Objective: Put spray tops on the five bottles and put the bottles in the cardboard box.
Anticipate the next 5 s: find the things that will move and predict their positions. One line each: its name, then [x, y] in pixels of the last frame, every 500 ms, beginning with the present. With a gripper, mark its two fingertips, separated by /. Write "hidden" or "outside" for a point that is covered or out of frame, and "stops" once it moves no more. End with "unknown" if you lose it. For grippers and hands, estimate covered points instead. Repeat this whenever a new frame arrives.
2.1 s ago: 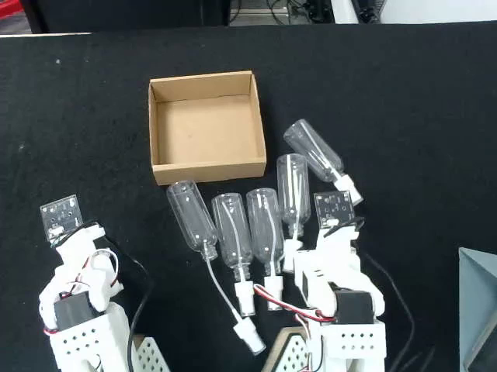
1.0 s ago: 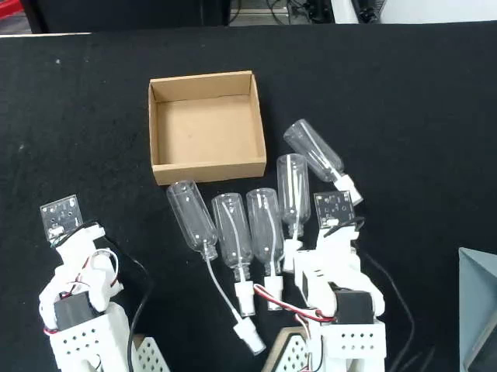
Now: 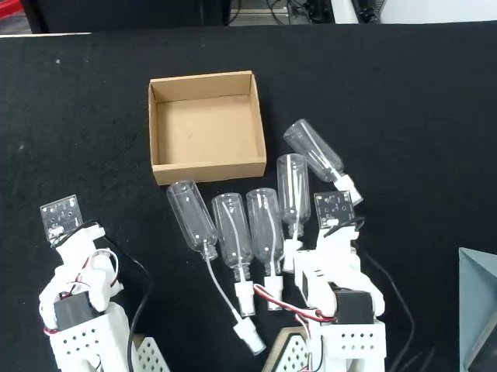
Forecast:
left gripper: [84, 250]/[93, 246] [84, 250]/[93, 246] [86, 249]/[95, 245] [89, 247]/[99, 244] [101, 242]/[115, 237] [106, 240]/[122, 235] [106, 240]/[123, 235] [106, 240]/[123, 236] [106, 240]/[123, 236] [105, 240]/[121, 235] [102, 240]/[118, 235]
right gripper: [329, 248]/[339, 247] [329, 248]/[339, 247] [329, 248]/[339, 247] [329, 248]/[339, 247] [343, 247]/[352, 248] [350, 241]/[361, 241] [333, 222]/[349, 220] [317, 207]/[337, 203] [303, 183]/[327, 178] [290, 169]/[319, 162] [284, 187]/[315, 180]

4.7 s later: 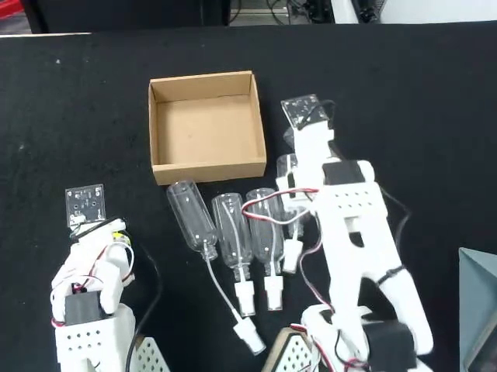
clear plastic bottle: [294, 195] [294, 195] [294, 195] [289, 184] [291, 171] [292, 158] [292, 149] [308, 157] [333, 179] [348, 198] [356, 211]
white spray top with tube: [293, 230] [294, 231] [302, 235] [303, 239] [298, 244] [298, 247] [298, 245] [303, 242] stops
right gripper: [287, 180]/[316, 172] [283, 192]/[313, 185] [280, 198]/[310, 190] [275, 187]/[305, 179] [277, 173]/[307, 169] [277, 159]/[307, 160] [278, 145]/[306, 156] [298, 147]/[319, 169] [326, 165]/[340, 193] [344, 183]/[352, 212] [353, 196]/[358, 226]

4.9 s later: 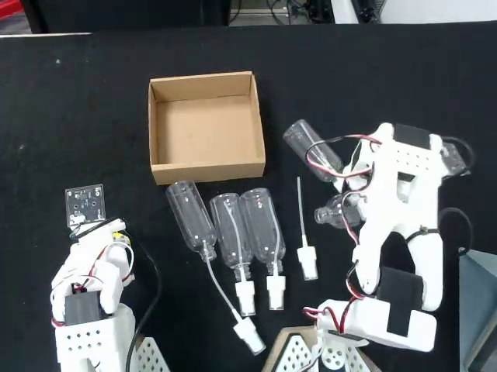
clear plastic bottle: [356, 210] [355, 214] [353, 219] [354, 233] [350, 252] stops
white spray top with tube: [306, 242] [306, 242] [306, 242] [306, 242] [295, 246] stops
right gripper: [353, 195]/[358, 225] [353, 199]/[356, 229] [352, 203]/[353, 234] [353, 205]/[353, 247] [353, 205]/[353, 250] [358, 198]/[369, 242] [360, 196]/[386, 234] [353, 212]/[394, 229] [350, 228]/[397, 221] [348, 248]/[387, 222] [347, 261]/[377, 229]

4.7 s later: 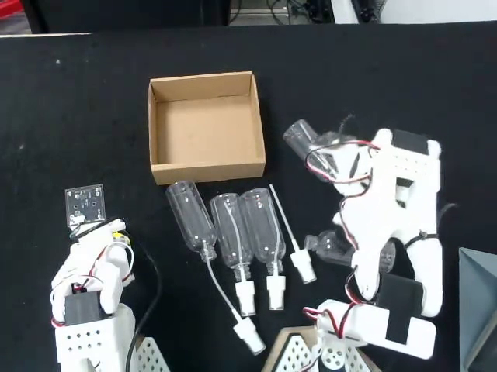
clear plastic bottle: [352, 250] [352, 252] [352, 254] [352, 257] [354, 253] [356, 251] [362, 239] [368, 232] [368, 226] [366, 224] [360, 224]
right gripper: [347, 258]/[381, 226] [347, 262]/[375, 231] [347, 267]/[369, 237] [346, 271]/[363, 243] [348, 268]/[365, 241] [349, 267]/[368, 241] [354, 253]/[375, 232] [356, 243]/[380, 224] [355, 236]/[381, 220] [352, 229]/[379, 217] [345, 225]/[374, 217]

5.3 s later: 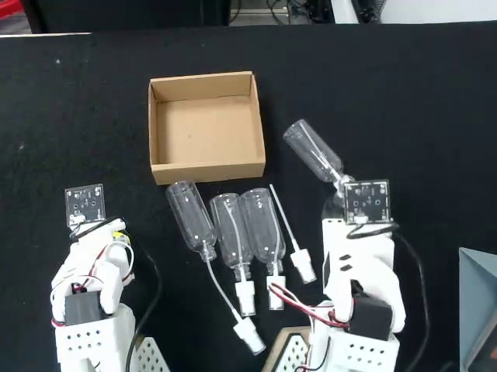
clear plastic bottle: [358, 224] [357, 225] [356, 226] [356, 226] [362, 227] [361, 227] [361, 227] [360, 227] [372, 229] [380, 233] [385, 237]
left gripper: [102, 240]/[118, 235] [100, 228]/[117, 223] [106, 217]/[123, 213] [134, 212]/[155, 214] [148, 212]/[169, 217] [178, 240]/[196, 250] [192, 255]/[209, 266] [196, 260]/[213, 271] [201, 258]/[215, 272] [203, 257]/[214, 275] [205, 262]/[207, 283]
right gripper: [342, 224]/[371, 215] [341, 224]/[370, 216] [340, 225]/[369, 216] [341, 225]/[370, 217] [346, 225]/[376, 219] [346, 225]/[375, 219] [345, 225]/[375, 219] [345, 225]/[374, 219] [357, 225]/[387, 223] [366, 226]/[396, 228] [371, 230]/[400, 233]

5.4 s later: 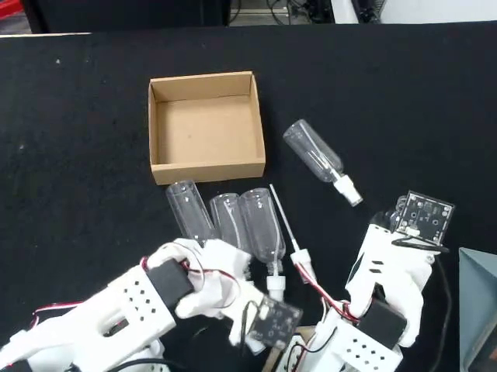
white spray top with tube: [296, 246] [296, 246] [296, 246] [297, 246] [298, 246] [298, 246] [304, 244] [311, 242] stops
clear plastic bottle: [232, 235] [232, 235] [232, 235] [234, 233] [237, 231] [237, 231] [234, 229] [230, 228] [223, 226] [209, 223] [201, 221]
white spray top with tube: [241, 274] [241, 274] [245, 272] [248, 270] [253, 267] [253, 267] [250, 266] [247, 264] [241, 262] [233, 259] [228, 257]
clear plastic bottle: [193, 219] [193, 219] [193, 219] [193, 219] [193, 219] [192, 219] [191, 220] [189, 220] [184, 222] [173, 226] [167, 228]
left gripper: [211, 277]/[203, 297] [218, 284]/[205, 302] [231, 287]/[216, 304] [242, 287]/[225, 306] [242, 285]/[230, 305] [241, 282]/[235, 295] [238, 279]/[231, 292] [234, 276]/[228, 289] [227, 271]/[222, 284] [215, 264]/[212, 277] [208, 260]/[206, 273]

